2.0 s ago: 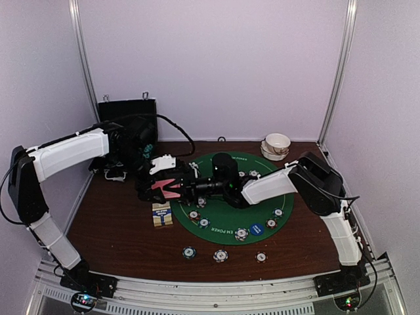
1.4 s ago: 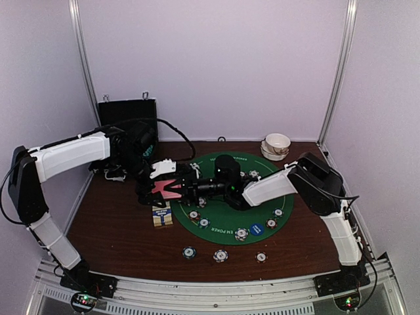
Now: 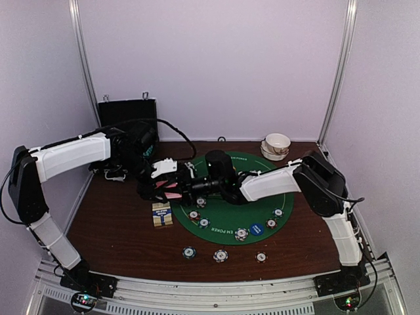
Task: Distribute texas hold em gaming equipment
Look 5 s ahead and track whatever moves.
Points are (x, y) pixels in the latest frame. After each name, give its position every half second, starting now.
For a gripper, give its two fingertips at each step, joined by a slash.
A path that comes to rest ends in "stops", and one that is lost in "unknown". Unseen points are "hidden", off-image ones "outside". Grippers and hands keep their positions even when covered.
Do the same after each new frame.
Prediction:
red-backed playing card: (168, 188) (168, 188) (169, 188) (169, 187) (168, 187) (168, 187) (167, 186) (166, 184) (167, 184) (172, 184) (180, 180)
robot's left gripper: (166, 186)/(166, 202) (166, 186)/(166, 202) (166, 186)/(165, 202) (165, 185)/(164, 201) (164, 184)/(163, 200) (163, 185)/(162, 201) (162, 185)/(162, 201) (162, 185)/(162, 201) (162, 184)/(162, 201) (160, 185)/(160, 201) (157, 184)/(158, 200)
robot's right gripper: (160, 189)/(164, 198) (166, 191)/(171, 198) (169, 190)/(175, 198) (174, 188)/(181, 195) (177, 188)/(180, 191) (178, 188)/(183, 194) (175, 181)/(179, 186) (173, 180)/(175, 183) (176, 182)/(176, 182) (185, 182)/(185, 182) (192, 181)/(192, 181)

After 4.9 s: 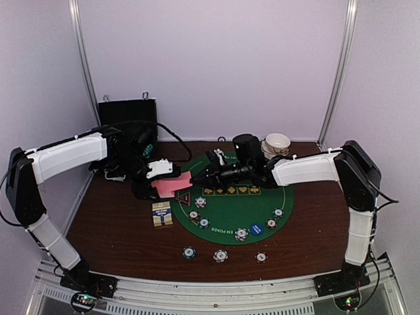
deck of red-backed cards: (163, 189) (157, 189) (154, 188) (155, 188) (156, 187) (156, 186) (157, 184) (158, 181) stops
red-backed playing card: (178, 182) (187, 174) (181, 179) (181, 183) (182, 187) stops
red-backed playing card: (163, 188) (157, 188) (154, 187) (155, 186) (155, 186) (156, 185) (156, 183) (157, 180) stops
robot's left gripper: (158, 184)/(158, 200) (152, 185)/(153, 201) (149, 185)/(149, 201) (149, 185)/(150, 201) (151, 183)/(152, 199) (151, 183)/(152, 199) (152, 181)/(153, 197) (152, 181)/(154, 196) (154, 177)/(156, 192) stops
robot's right gripper: (191, 182)/(191, 182) (199, 173)/(199, 173) (191, 178)/(191, 178) (190, 182)/(190, 182) (191, 184)/(200, 189) (189, 170)/(207, 178) (196, 161)/(210, 175) (181, 163)/(193, 178) (172, 175)/(183, 188) (161, 174)/(171, 189) (151, 179)/(160, 193)

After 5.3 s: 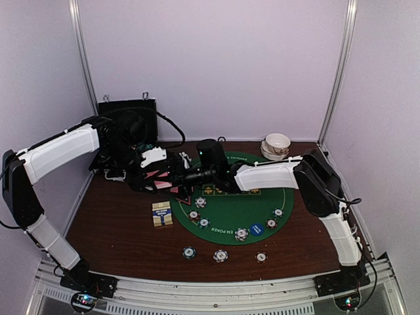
red-backed playing card: (158, 178) (164, 177) (170, 178) (175, 177) (193, 166) (221, 152) (227, 155) (227, 163) (227, 166) (227, 166) hidden
robot's right gripper: (154, 178)/(162, 190) (164, 176)/(171, 186) (172, 174)/(176, 181) (177, 175)/(178, 177) (192, 163)/(192, 163) (225, 150)/(225, 150) (230, 153)/(230, 153) (230, 159)/(232, 161) (226, 155)/(241, 164) (227, 147)/(244, 156) (194, 172)/(206, 185)

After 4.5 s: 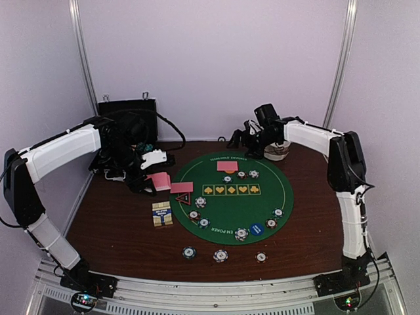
red-backed playing card: (158, 180) (158, 180) (158, 180) (158, 180) (158, 180) (159, 180) (166, 180) (169, 180) (175, 177) (185, 177) (228, 194)
robot's right gripper: (227, 147)/(244, 156) (194, 172)/(206, 185) (172, 173)/(181, 188) (160, 177)/(168, 191) (151, 178)/(158, 191) (153, 180)/(159, 191) (163, 178)/(168, 185) (169, 178)/(173, 185) (176, 175)/(176, 177) (190, 175)/(190, 175) (238, 190)/(238, 190)

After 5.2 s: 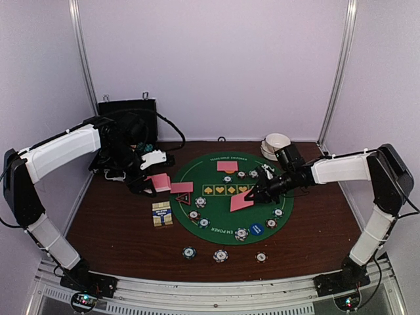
red-backed playing card: (242, 200) (249, 213) stops
robot's right gripper: (245, 199)/(245, 199) (252, 211)/(254, 211) (249, 196)/(269, 201) (217, 188)/(238, 195) (194, 200)/(216, 207) (179, 183)/(194, 192) (167, 180)/(178, 192) (158, 174)/(167, 187) (154, 177)/(161, 189) (161, 177)/(166, 187) (168, 177)/(172, 185)

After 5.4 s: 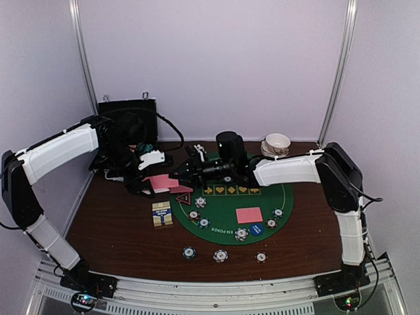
red-backed playing card: (163, 181) (168, 176) (187, 164) (181, 170) (178, 182) (177, 188) stops
robot's right gripper: (170, 176)/(172, 180) (174, 175)/(174, 175) (196, 160)/(196, 160) (187, 169)/(187, 169) (183, 179)/(183, 179) (184, 183)/(188, 186) (186, 165)/(196, 172) (173, 172)/(182, 185) (162, 170)/(169, 185) (149, 180)/(156, 194) (141, 180)/(148, 194)

